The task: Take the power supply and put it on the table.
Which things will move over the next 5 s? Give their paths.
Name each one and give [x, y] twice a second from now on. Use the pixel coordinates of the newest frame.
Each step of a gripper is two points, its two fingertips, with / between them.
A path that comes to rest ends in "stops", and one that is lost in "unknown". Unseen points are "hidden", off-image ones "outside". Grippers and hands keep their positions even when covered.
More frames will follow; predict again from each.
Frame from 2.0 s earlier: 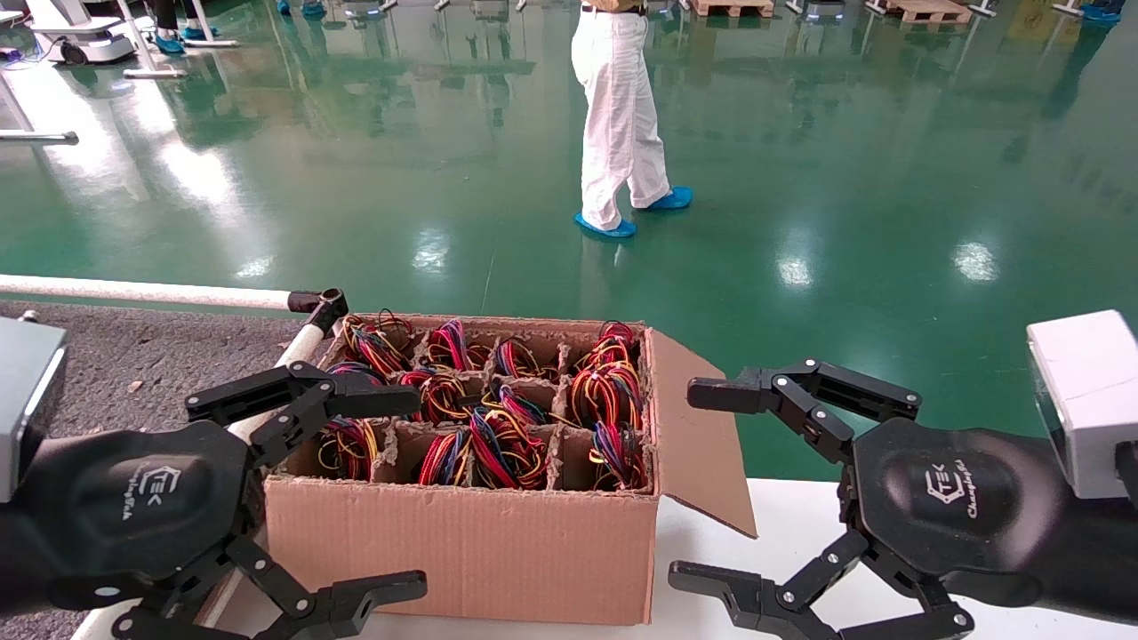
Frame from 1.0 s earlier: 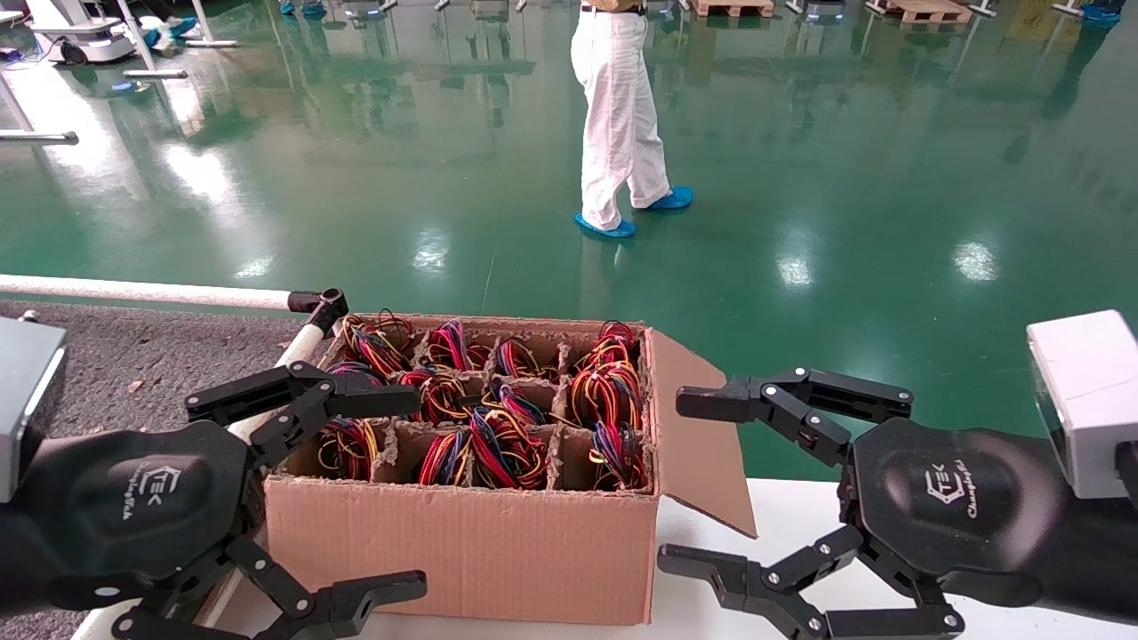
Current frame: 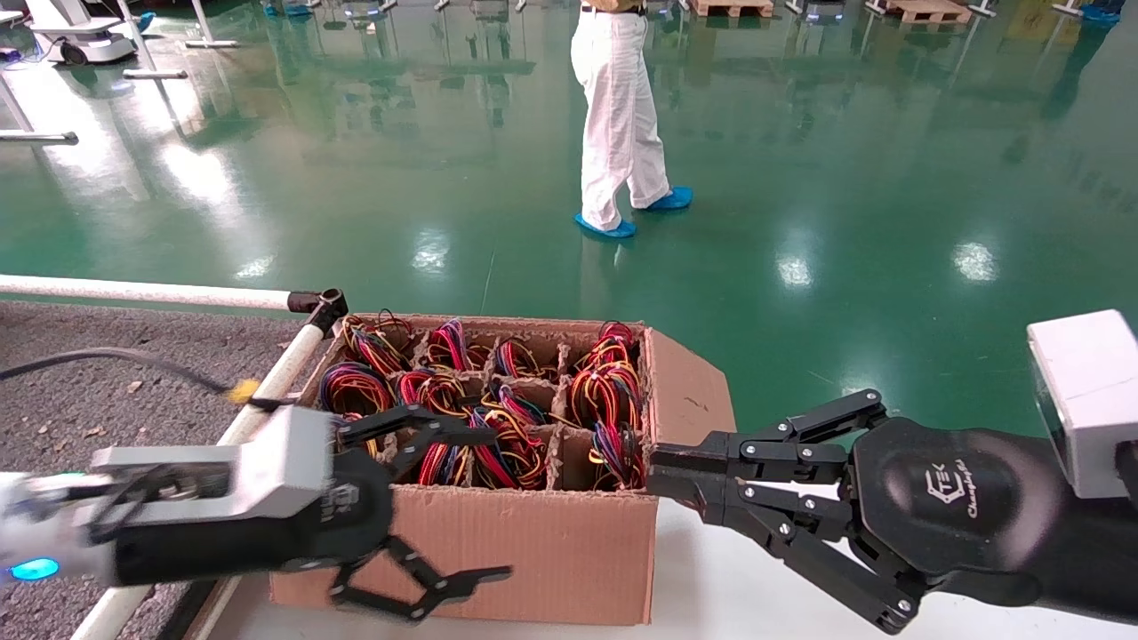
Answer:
grey power supply with coloured cables: [605, 491] [605, 491] [605, 491] [605, 491] [604, 490] [603, 487] [596, 448] [526, 355] [415, 242] [352, 175] [359, 177]
robot's left gripper: [521, 532]/[508, 427] [609, 470]/[584, 392] [639, 455]/[606, 390] [634, 448]/[602, 396] [627, 437]/[606, 406] [616, 419]/[609, 408] [593, 346]/[589, 340] [536, 139]/[531, 134] [403, 5]/[396, 0] outside [316, 5]/[309, 1]
robot's right gripper: [702, 466]/[703, 445] [701, 459]/[702, 452] [701, 459]/[702, 452] [702, 468]/[703, 444] [708, 496]/[711, 421] [723, 525]/[726, 402] [730, 535]/[733, 396] stops

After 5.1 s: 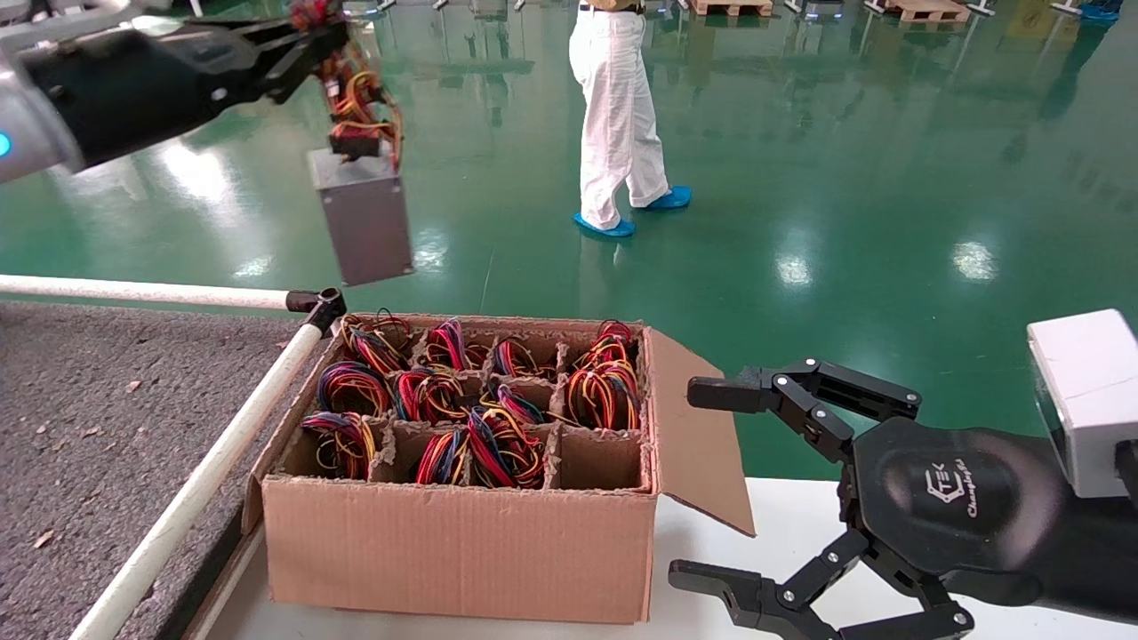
grey power supply with coloured cables: [361, 178] [282, 221] [243, 254] [265, 272] [278, 281] [276, 295] [251, 302] stops
robot's left gripper: [300, 14]/[294, 10] [220, 76]/[213, 71] [216, 124]/[210, 120] [251, 143]/[245, 140] [272, 158]/[266, 155] [266, 181]/[260, 178] [246, 187]/[240, 184] [246, 190]/[239, 186] [252, 194]/[233, 183] [261, 200]/[217, 176] [257, 119]/[187, 89]

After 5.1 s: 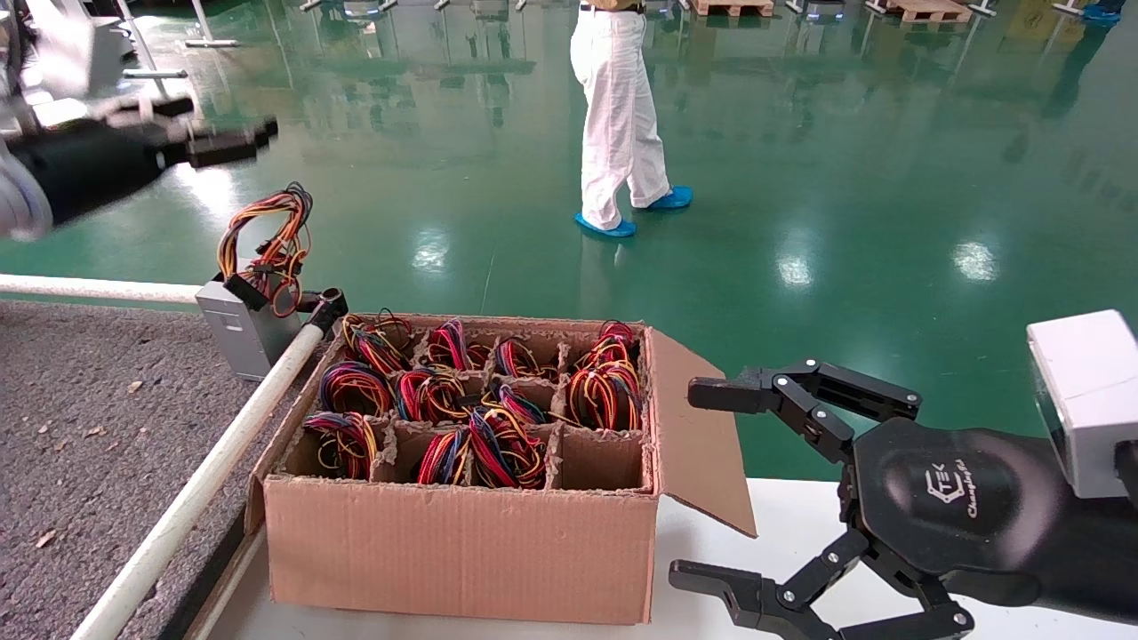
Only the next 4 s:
robot's left gripper: [252, 88]/[179, 59] [255, 29]/outside [296, 71]/[229, 29] [354, 181]/[303, 116] [410, 412]/[388, 297] [417, 616]/[422, 444] [418, 579]/[418, 419] [418, 567]/[416, 410] [418, 564]/[416, 408]

